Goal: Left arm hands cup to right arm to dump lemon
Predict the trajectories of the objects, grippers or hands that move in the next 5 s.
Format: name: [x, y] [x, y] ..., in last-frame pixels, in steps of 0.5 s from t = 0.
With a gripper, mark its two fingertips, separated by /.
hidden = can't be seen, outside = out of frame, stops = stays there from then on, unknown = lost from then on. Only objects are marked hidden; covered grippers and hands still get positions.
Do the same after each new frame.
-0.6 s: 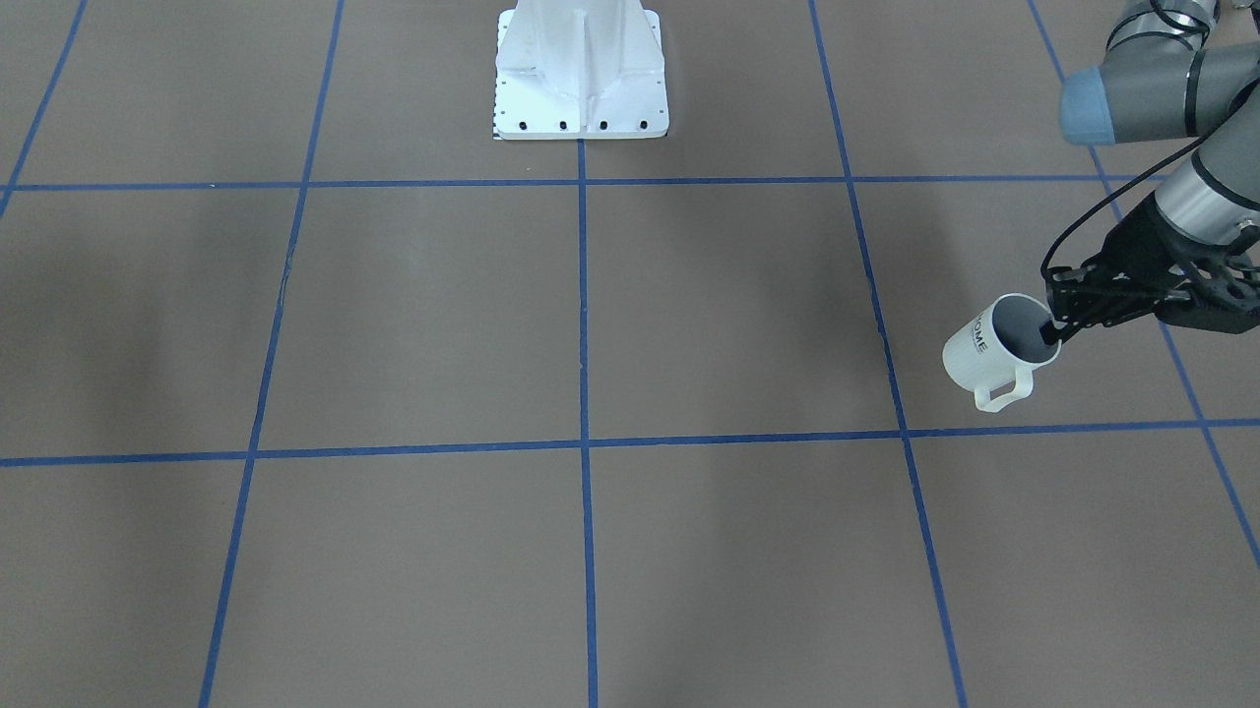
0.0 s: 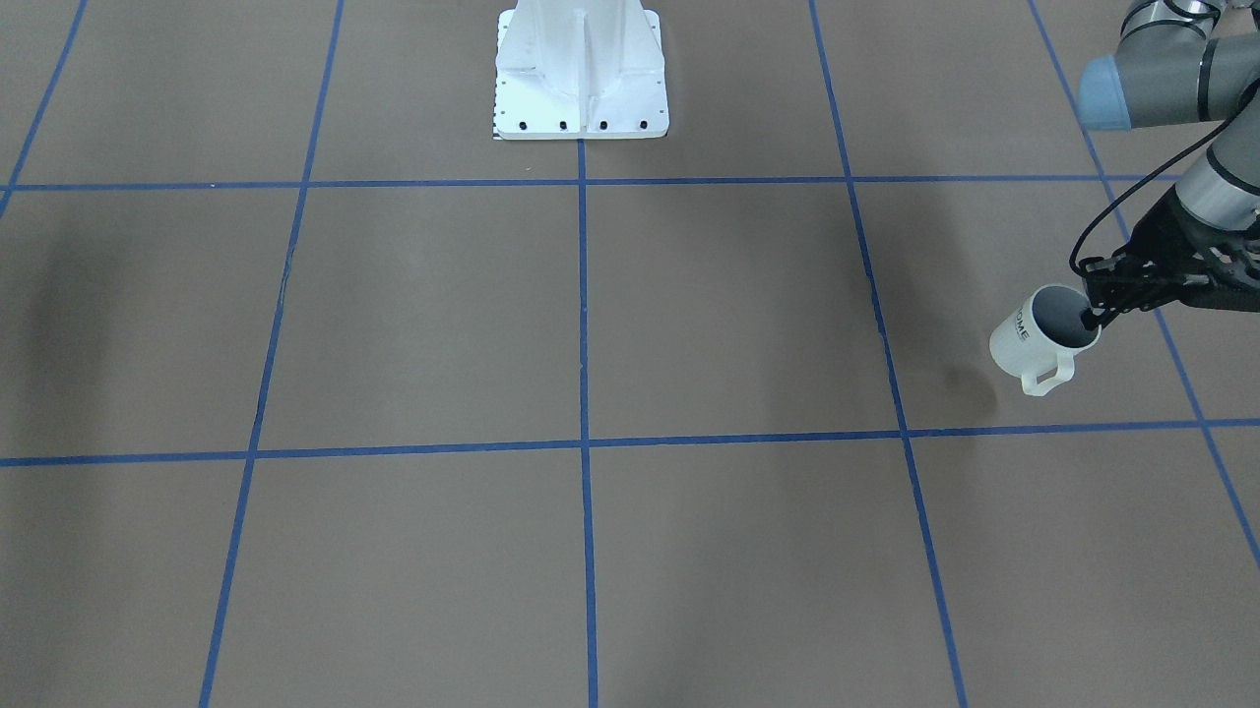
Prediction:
robot's left gripper: [1085, 328]/[1084, 327] [1097, 340]/[1095, 340] [1100, 347]/[1090, 346] [1185, 336]/[1112, 325] outside outside outside outside outside stops

